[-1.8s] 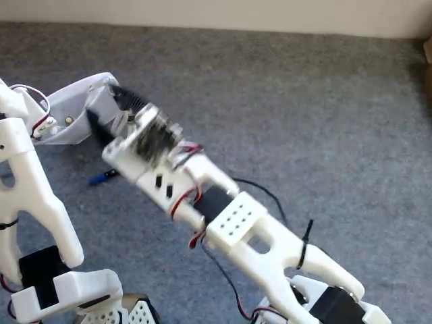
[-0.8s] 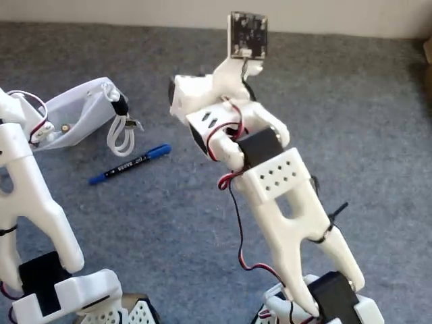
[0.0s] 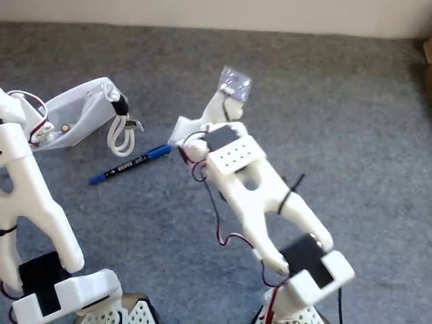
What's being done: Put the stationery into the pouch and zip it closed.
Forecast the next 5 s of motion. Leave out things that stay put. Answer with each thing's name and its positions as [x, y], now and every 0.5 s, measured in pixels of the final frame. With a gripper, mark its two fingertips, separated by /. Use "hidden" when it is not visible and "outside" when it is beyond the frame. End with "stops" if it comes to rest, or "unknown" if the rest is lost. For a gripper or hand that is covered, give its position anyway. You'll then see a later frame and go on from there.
blue and black marker: [130, 165] [130, 165] [130, 165] [139, 167] [146, 176] [163, 180] [166, 181] [168, 182] [169, 178] [172, 171] [175, 167]
right gripper: [175, 142]/[201, 135] [147, 159]/[174, 148] [143, 155]/[168, 153] [149, 150]/[169, 155] [156, 150]/[171, 155] [166, 151]/[176, 153] [168, 152]/[177, 153] [170, 152]/[178, 153] [170, 148]/[178, 150] [171, 140]/[179, 142] [172, 135]/[181, 136]

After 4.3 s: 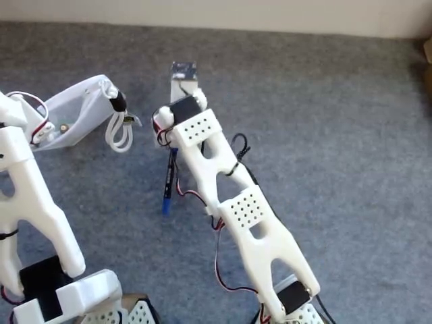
translucent mesh zipper pouch: [72, 115] [72, 115] [72, 115] [74, 115] [80, 113] [140, 118] [175, 123] [175, 127] [175, 130] [175, 130] [179, 131]
blue and black marker: [171, 172] [173, 168] [176, 165] [180, 169] [178, 171] [236, 138] [263, 120] [241, 126] [219, 132] [185, 80] [175, 77]
left gripper: [37, 146]/[47, 141] [37, 146]/[47, 141] [37, 146]/[47, 141] [39, 145]/[48, 141] [48, 142]/[57, 138] [100, 137]/[109, 134] [131, 134]/[140, 132] [128, 132]/[137, 130] [126, 131]/[135, 129] [126, 131]/[135, 129] [130, 132]/[139, 130]
right gripper: [170, 142]/[179, 144] [171, 137]/[180, 138] [173, 132]/[182, 133] [177, 134]/[186, 134] [173, 135]/[182, 135] [241, 94]/[252, 95] [270, 73]/[284, 74] [241, 81]/[259, 79] [212, 89]/[234, 84] [174, 39]/[195, 32] [158, 41]/[177, 33]

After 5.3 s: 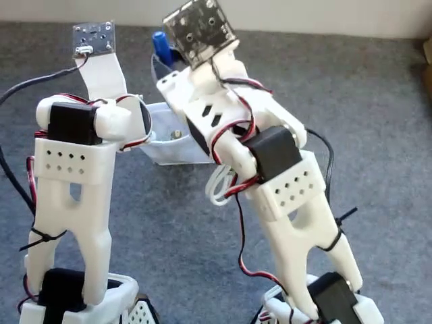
blue and black marker: [175, 88] [188, 111] [196, 136] [190, 139] [186, 141] [185, 140] [185, 140] [185, 140] [185, 140] [187, 145] [189, 150]
left gripper: [134, 134]/[143, 132] [132, 132]/[141, 130] [130, 134]/[140, 132] [128, 132]/[138, 130] [126, 131]/[136, 129] [126, 130]/[135, 128] [126, 130]/[135, 128] [126, 130]/[135, 128] [126, 131]/[135, 129] [129, 128]/[138, 128] [133, 125]/[142, 126]
right gripper: [153, 55]/[172, 49] [173, 89]/[190, 82] [184, 88]/[213, 64] [214, 119]/[245, 100] [234, 143]/[265, 127] [230, 148]/[259, 136] [221, 148]/[247, 136] [215, 134]/[241, 122] [210, 133]/[235, 123] [214, 148]/[235, 138] [220, 165]/[236, 156]

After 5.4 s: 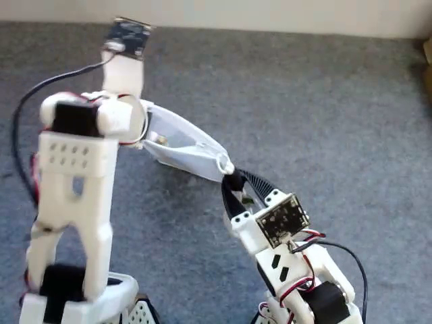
translucent mesh zipper pouch: [184, 146] [207, 152] [230, 158] [235, 170] [211, 190] [187, 209] [180, 197] [172, 185] [169, 174] [181, 165] [172, 170]
blue and black marker: [191, 154] hidden hidden hidden hidden [192, 206] [190, 196] [189, 187] [190, 178] [205, 176] [196, 177]
left gripper: [137, 123]/[146, 125] [169, 126]/[177, 130] [200, 130]/[209, 135] [218, 129]/[234, 138] [215, 119]/[250, 138] [211, 110]/[265, 138] [175, 137]/[226, 162] [138, 163]/[186, 186] [111, 176]/[156, 196] [118, 135]/[164, 150] [106, 143]/[153, 157]
right gripper: [225, 179]/[238, 169] [231, 194]/[243, 186] [237, 210]/[248, 203] [240, 216]/[252, 210] [240, 211]/[251, 204] [240, 205]/[251, 198] [232, 186]/[246, 179] [225, 167]/[241, 161] [221, 158]/[237, 152] [228, 191]/[243, 183] [231, 200]/[244, 192]

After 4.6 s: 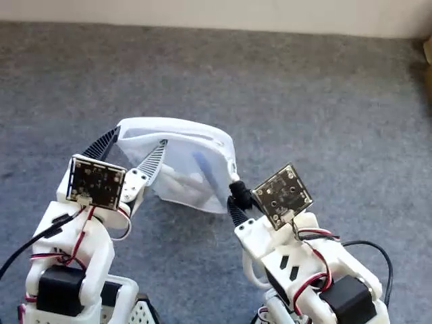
translucent mesh zipper pouch: [184, 163] [170, 171] [155, 180] [133, 150] [117, 144] [125, 153] [145, 151] [165, 148] [175, 135] [175, 126] [179, 180]
blue and black marker: [209, 176] [193, 178] [178, 180] [154, 144] [129, 141] hidden hidden hidden hidden hidden [159, 207]
left gripper: [119, 126]/[166, 140] [103, 147]/[149, 161] [87, 168]/[133, 181] [69, 159]/[117, 163] [83, 153]/[129, 152] [117, 150]/[159, 152] [152, 139]/[189, 145] [187, 127]/[218, 138] [201, 104]/[233, 116] [191, 89]/[224, 99] [175, 102]/[209, 112]
right gripper: [229, 198]/[244, 189] [231, 201]/[244, 193] [232, 204]/[244, 197] [236, 204]/[248, 200] [238, 206]/[250, 204] [241, 203]/[252, 201] [245, 194]/[254, 193] [249, 185]/[257, 184] [247, 174]/[254, 174] [244, 169]/[251, 169] [223, 174]/[230, 174]

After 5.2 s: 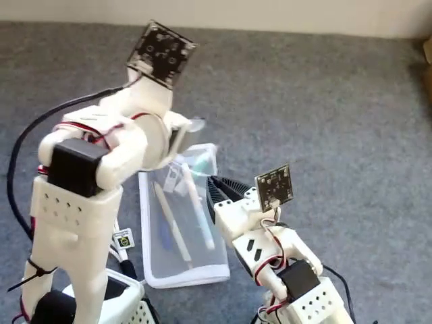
translucent mesh zipper pouch: [183, 216] [183, 216] [183, 216] [183, 216] [183, 216] [182, 214] [182, 214] [182, 214] [174, 194] [167, 175] [166, 163]
blue and black marker: [159, 207] [159, 207] [159, 207] [159, 207] [159, 207] [157, 205] [157, 205] [157, 205] [149, 191] [142, 178] [142, 171]
left gripper: [170, 112]/[205, 122] [112, 135]/[145, 145] [79, 159]/[118, 161] [72, 173]/[110, 168] [74, 176]/[112, 169] [75, 178]/[113, 171] [75, 178]/[113, 171] [74, 178]/[112, 171] [72, 178]/[110, 172] [69, 179]/[107, 172] [63, 181]/[100, 173]
right gripper: [209, 178]/[215, 177] [227, 201]/[240, 198] [227, 227]/[241, 219] [219, 257]/[235, 246] [214, 273]/[229, 259] [223, 260]/[236, 248] [232, 245]/[245, 235] [220, 273]/[231, 263] [219, 240]/[228, 233] [220, 208]/[228, 203] [227, 184]/[235, 180]

